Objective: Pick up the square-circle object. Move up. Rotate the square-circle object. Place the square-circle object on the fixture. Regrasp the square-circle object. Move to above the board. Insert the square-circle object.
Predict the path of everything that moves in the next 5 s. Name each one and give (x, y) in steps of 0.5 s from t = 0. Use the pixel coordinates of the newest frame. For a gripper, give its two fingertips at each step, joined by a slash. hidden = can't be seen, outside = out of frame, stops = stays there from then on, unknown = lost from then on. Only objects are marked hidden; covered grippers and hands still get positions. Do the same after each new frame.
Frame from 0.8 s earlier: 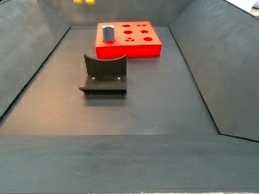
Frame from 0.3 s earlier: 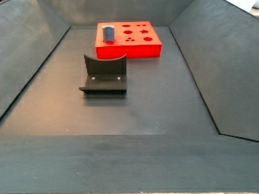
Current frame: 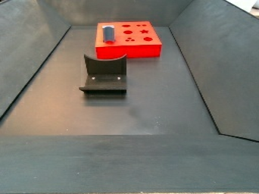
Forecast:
yellow two-pronged square-circle object: hidden hidden hidden hidden hidden hidden hidden (140, 1) (140, 3) (142, 6) (143, 9)

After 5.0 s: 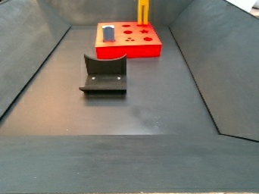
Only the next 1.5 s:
yellow two-pronged square-circle object: (143, 9) (143, 11) (144, 12) (143, 15)
gripper: outside outside outside (144, 1)/(145, 3)

